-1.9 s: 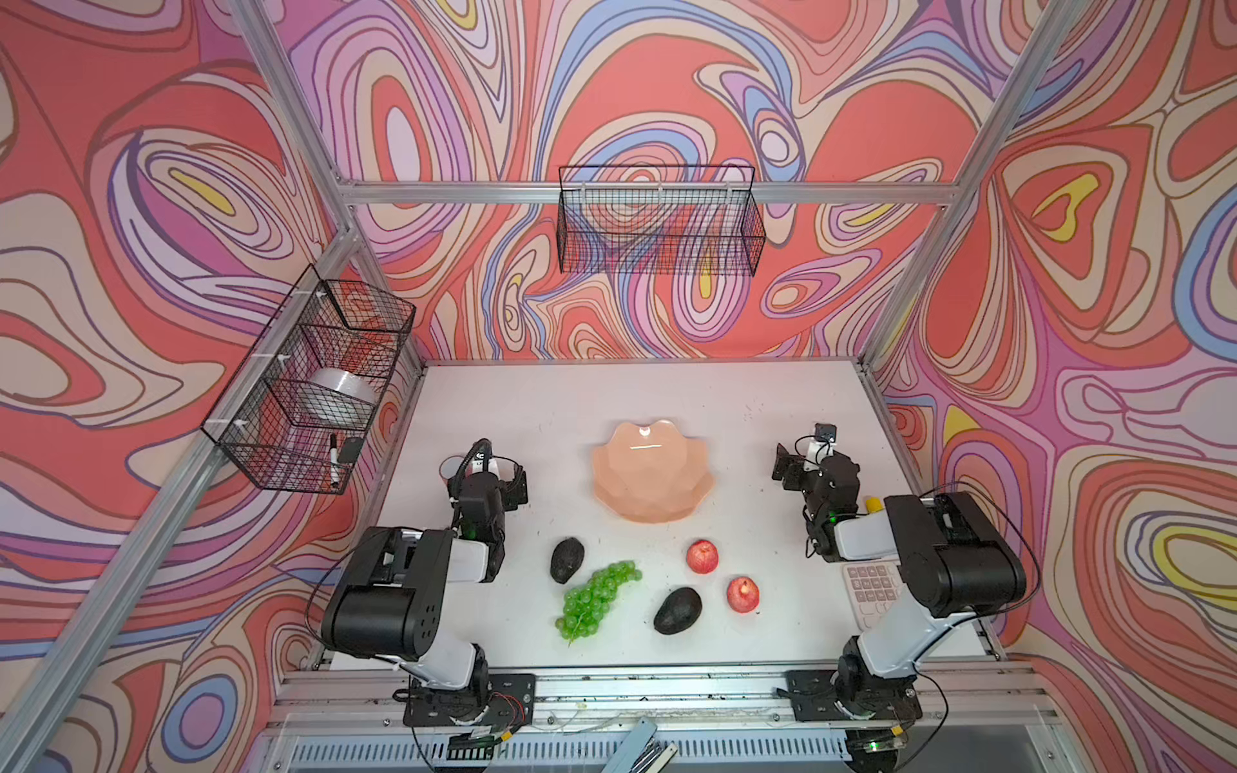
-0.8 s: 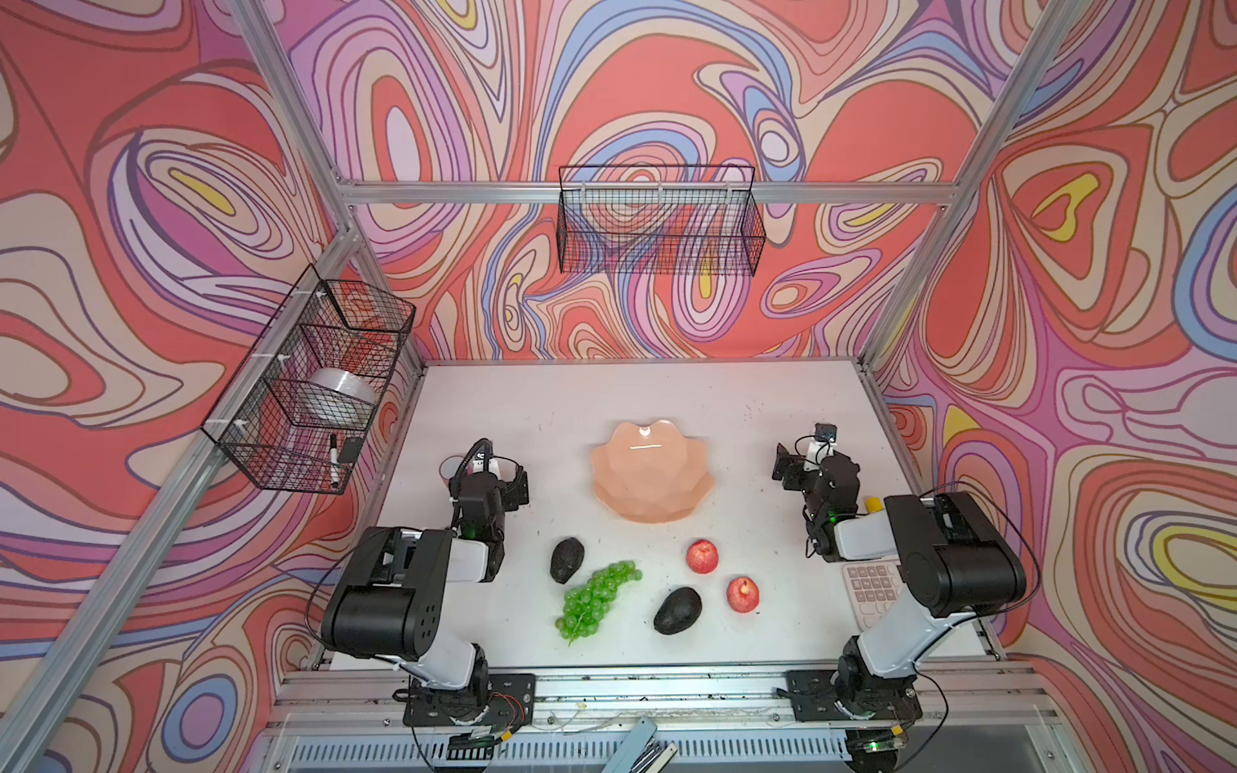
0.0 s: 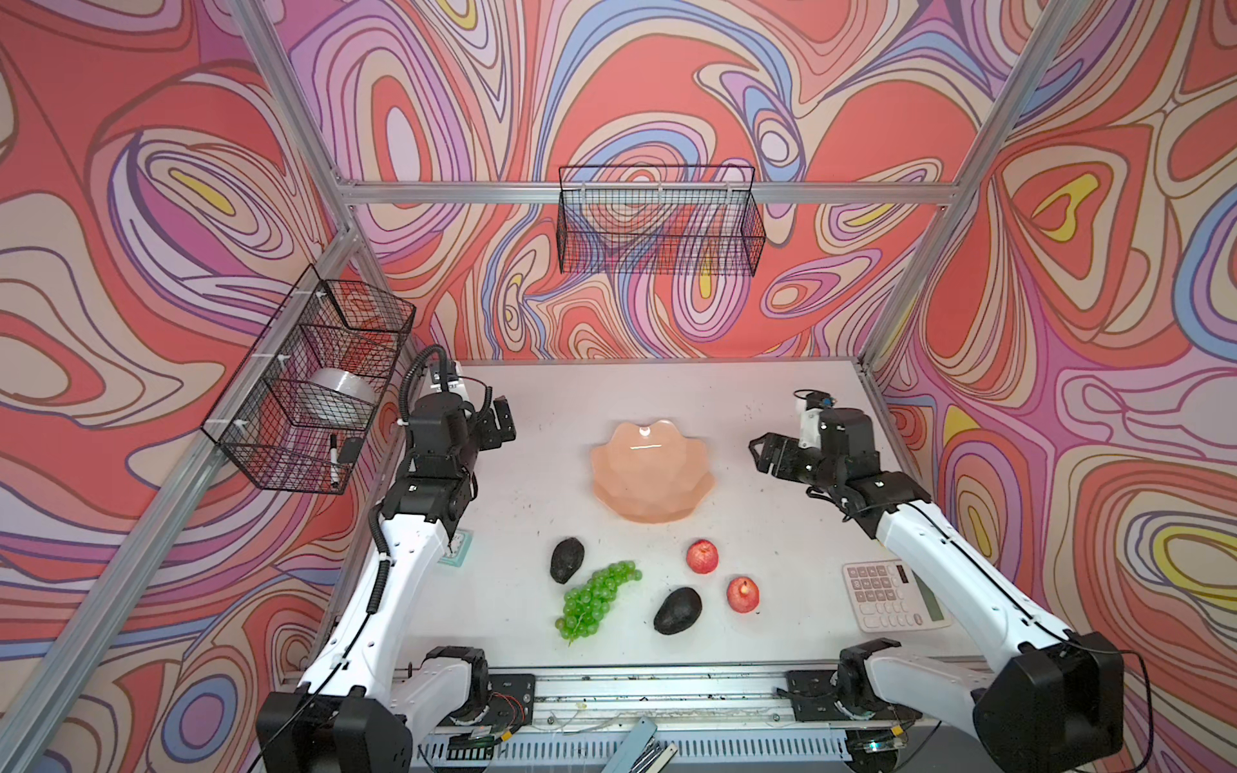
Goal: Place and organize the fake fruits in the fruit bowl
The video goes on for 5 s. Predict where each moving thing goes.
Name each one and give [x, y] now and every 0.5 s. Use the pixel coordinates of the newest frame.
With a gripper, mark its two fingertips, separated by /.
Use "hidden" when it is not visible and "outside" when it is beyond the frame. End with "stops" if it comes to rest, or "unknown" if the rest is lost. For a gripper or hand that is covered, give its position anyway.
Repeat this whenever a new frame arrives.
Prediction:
red apple: [702, 557] [702, 557] [702, 557] hidden hidden hidden [642, 468] stops
robot's left gripper: [448, 408]/[502, 399] [447, 422]/[501, 412] [443, 421]/[498, 410] [442, 421]/[498, 410] [439, 422]/[495, 411] [433, 429]/[490, 418] [421, 450]/[480, 437] [478, 497]/[525, 484] [537, 550]/[581, 547] [544, 559]/[581, 556] [555, 557]/[573, 556]
robot's right gripper: [750, 445]/[786, 454] [693, 541]/[732, 541] [686, 559]/[721, 557] [690, 553]/[715, 551] [671, 486]/[697, 484] [638, 474]/[660, 471] [627, 467]/[658, 462] [662, 447]/[708, 443] [686, 451]/[730, 452] stops

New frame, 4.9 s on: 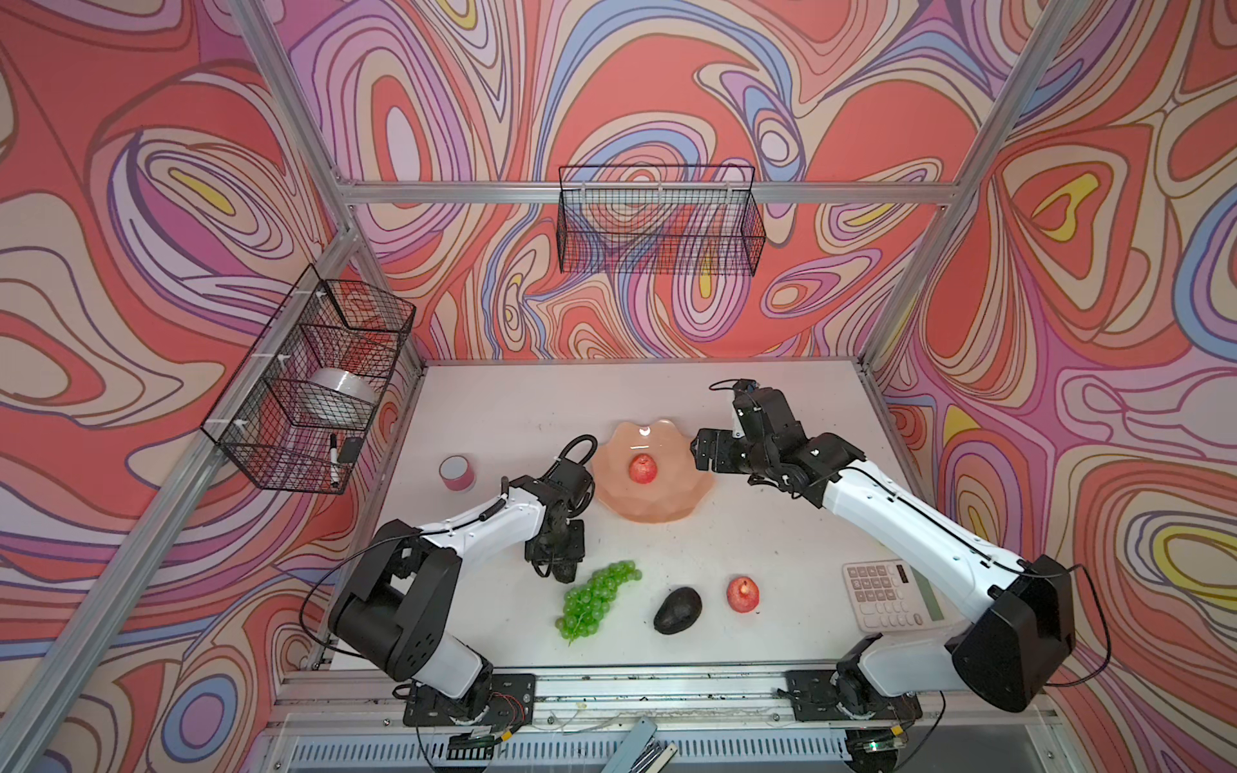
red apple: [742, 593] [742, 593] [742, 593] [742, 593] hidden hidden hidden hidden hidden [657, 491] [657, 491]
small dark avocado: [566, 560] [576, 502] [606, 486] [626, 479] stops
robot's left gripper: [553, 559]/[575, 557] [566, 495]/[587, 494] [609, 477]/[628, 475] [615, 481]/[637, 479] [613, 466]/[655, 462] [582, 430]/[630, 427] [501, 441]/[552, 427] [476, 452]/[529, 438] [444, 470]/[499, 461] [471, 484]/[524, 475] [573, 518]/[619, 532]
robot's right gripper: [692, 446]/[736, 449] [690, 451]/[733, 456] [710, 499]/[752, 503] [722, 599]/[763, 600] [720, 597]/[758, 604] [718, 590]/[747, 596] [714, 563]/[739, 565] [658, 480]/[681, 479] [645, 489]/[667, 487] [639, 487]/[671, 484] [757, 403]/[799, 421]

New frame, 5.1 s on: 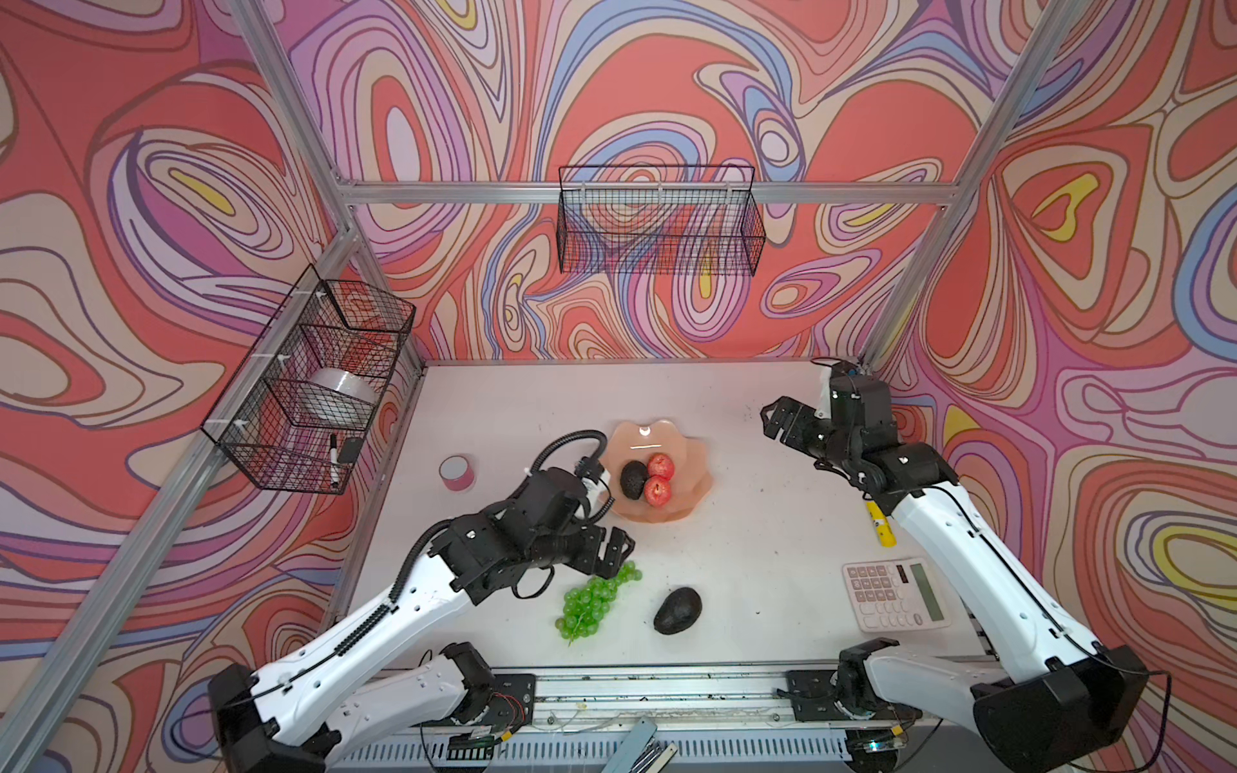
large dark avocado: [677, 611] [677, 611] hidden hidden hidden hidden [634, 454] stops
robot's left gripper: [586, 528]/[632, 546] [645, 583]/[687, 619] [657, 601]/[697, 632] [664, 606]/[694, 627] [654, 561]/[679, 575] [616, 441]/[641, 448] [619, 449]/[642, 455] [615, 439]/[653, 449] [555, 396]/[603, 396] [464, 448]/[511, 426] [459, 460]/[505, 436]
robot's right gripper: [764, 411]/[805, 430] [780, 447]/[816, 472] [790, 450]/[826, 475] [790, 451]/[826, 476] [790, 451]/[825, 476] [790, 453]/[825, 477] [790, 455]/[825, 479] [790, 457]/[824, 478] [705, 503]/[745, 506] [595, 577]/[645, 577] [567, 590]/[616, 592]

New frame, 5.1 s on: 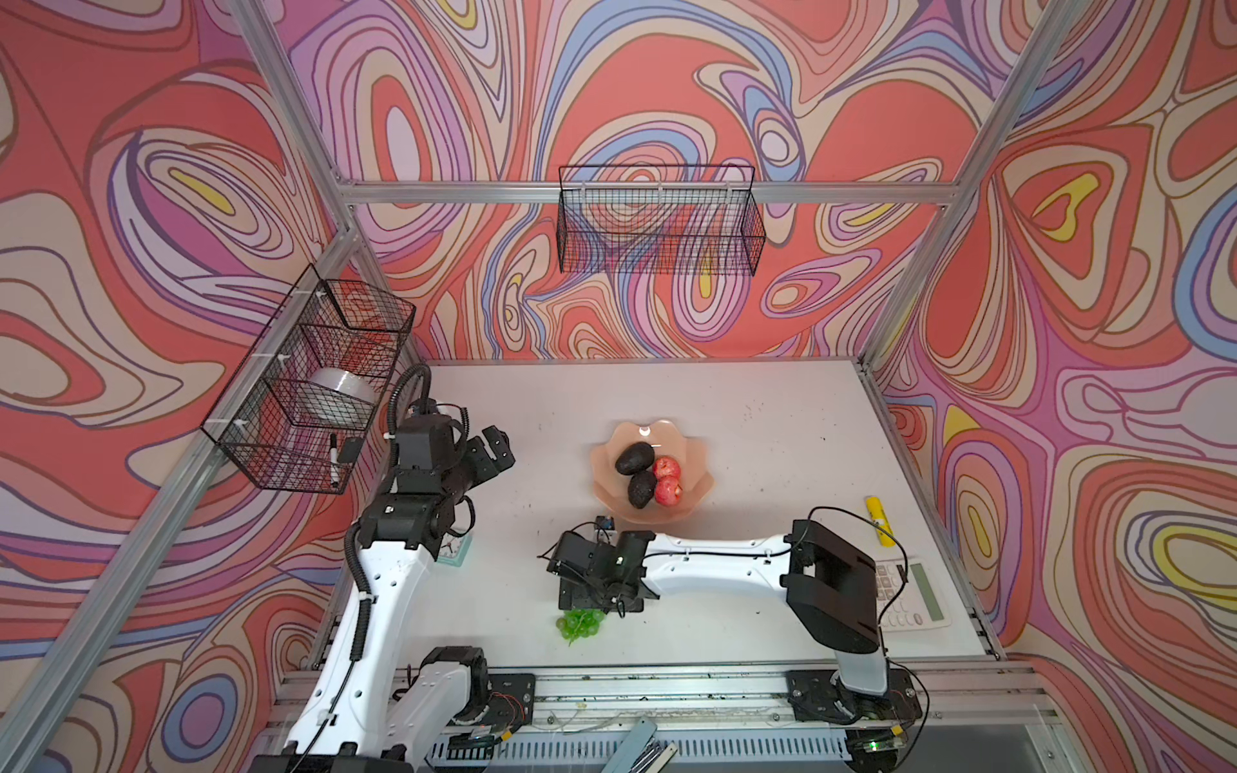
green grape bunch: [595, 599] [595, 599] [603, 591] [607, 532] [634, 484] [653, 471] stops
robot's left gripper: [457, 461]/[504, 437] [455, 460]/[503, 437] [453, 461]/[501, 437] [452, 462]/[500, 438] [451, 461]/[499, 438] [450, 461]/[499, 438] [449, 462]/[497, 438] [448, 462]/[497, 438] [454, 456]/[502, 437] [462, 497]/[511, 488] [459, 485]/[508, 478]
robot's right gripper: [567, 595]/[615, 597] [570, 594]/[611, 597] [585, 581]/[608, 583] [578, 530]/[595, 530] [641, 457]/[658, 459] [643, 464]/[659, 464] [632, 462]/[666, 463] [634, 456]/[678, 457] [741, 401]/[786, 408] [781, 451]/[825, 457] [780, 446]/[822, 449]

